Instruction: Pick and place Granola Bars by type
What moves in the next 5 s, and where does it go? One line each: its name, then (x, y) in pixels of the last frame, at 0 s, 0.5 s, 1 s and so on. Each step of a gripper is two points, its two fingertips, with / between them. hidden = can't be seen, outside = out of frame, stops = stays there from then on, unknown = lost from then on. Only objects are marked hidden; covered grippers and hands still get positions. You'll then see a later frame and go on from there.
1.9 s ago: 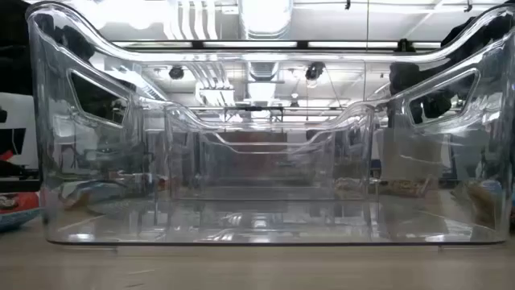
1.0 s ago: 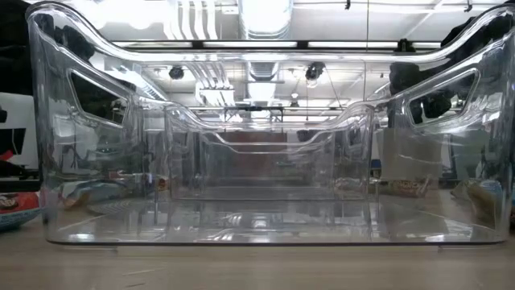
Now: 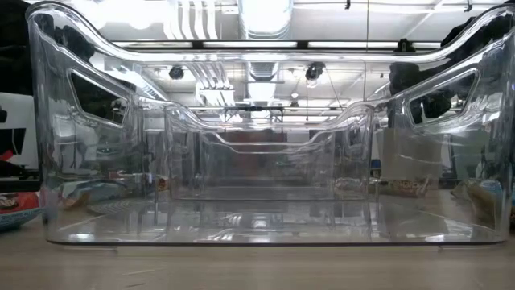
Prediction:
robot's left gripper: (133, 97)/(133, 97) (133, 97)/(133, 97) (133, 97)/(133, 97) (133, 97)/(133, 97) (134, 97)/(134, 97) (138, 97)/(138, 97) (144, 72)/(144, 72) outside outside outside outside
robot's right gripper: (401, 83)/(401, 83) (401, 82)/(401, 83) (401, 82)/(401, 83) (401, 82)/(401, 82) (401, 82)/(401, 82) (399, 80)/(399, 80) (397, 53)/(397, 53) outside outside outside outside

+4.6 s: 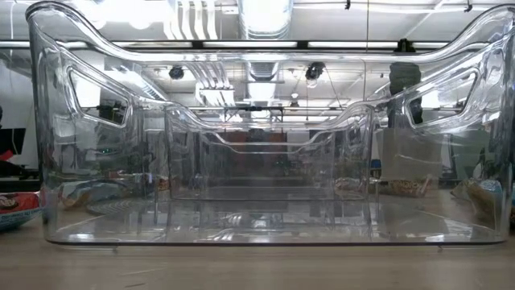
robot's left gripper: outside outside outside outside outside outside outside (173, 32)/(172, 23) (145, 92)/(144, 88) (138, 132)/(140, 131) (141, 146)/(142, 145)

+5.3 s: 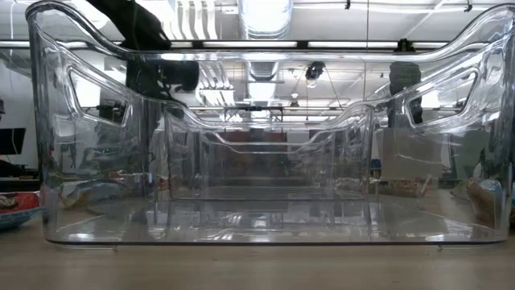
light blue granola bar: (145, 183) (145, 183) (145, 183) (143, 175) (142, 168) (183, 83) (229, 70) (237, 148) (240, 180) stops
robot's left gripper: (140, 159)/(141, 159) (149, 170)/(149, 171) (148, 178)/(148, 179) (143, 188)/(143, 189) (139, 175)/(138, 175) (172, 119)/(173, 119) (235, 74)/(236, 71) (235, 108)/(237, 103) (229, 86)/(230, 81) (185, 3)/(184, 2) (148, 42)/(147, 40)

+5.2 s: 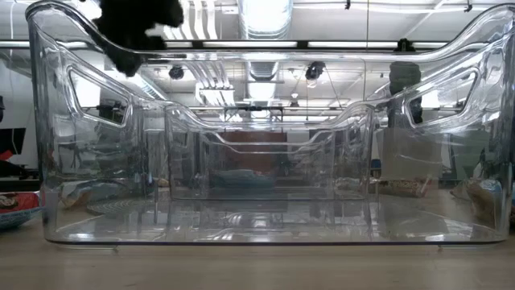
blue granola bar: (125, 185) (125, 185) (125, 185) (125, 185) (125, 185) (125, 185) (127, 185) (132, 184) (132, 172) (129, 144) (176, 93)
robot's left gripper: (127, 77)/(121, 72) (128, 112)/(110, 107) (143, 112)/(123, 108) (144, 113)/(124, 109) (139, 138)/(115, 135) (136, 164)/(109, 166) (128, 181)/(101, 184) (122, 186)/(102, 189) (127, 177)/(118, 178) (130, 136)/(122, 136) (172, 90)/(168, 91)

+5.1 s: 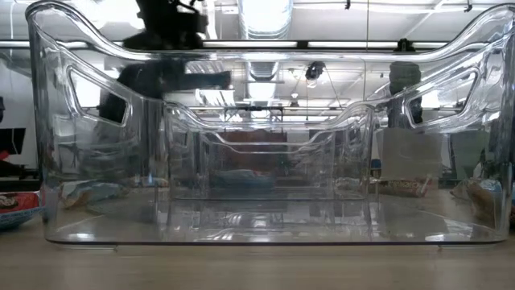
blue granola bar: (188, 82) (247, 97) (249, 149) (245, 176) stops
robot's left gripper: (187, 86)/(183, 87) (234, 105)/(233, 106) (254, 108)/(253, 110) (226, 89)/(225, 87) (173, 28)/(168, 17) outside outside outside outside outside outside

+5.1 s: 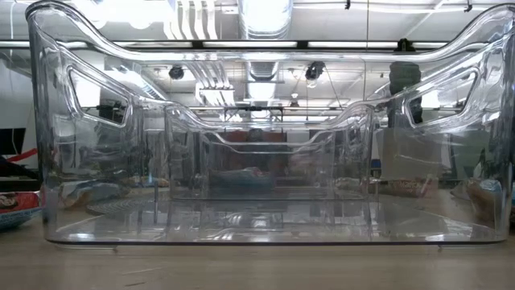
red and blue granola bar: (18, 209) (18, 209) (17, 209) (17, 209) (17, 209) (18, 208) (16, 126) hidden hidden (216, 7) (235, 41)
robot's left gripper: outside outside outside outside outside outside outside outside outside outside (239, 37)/(240, 36)

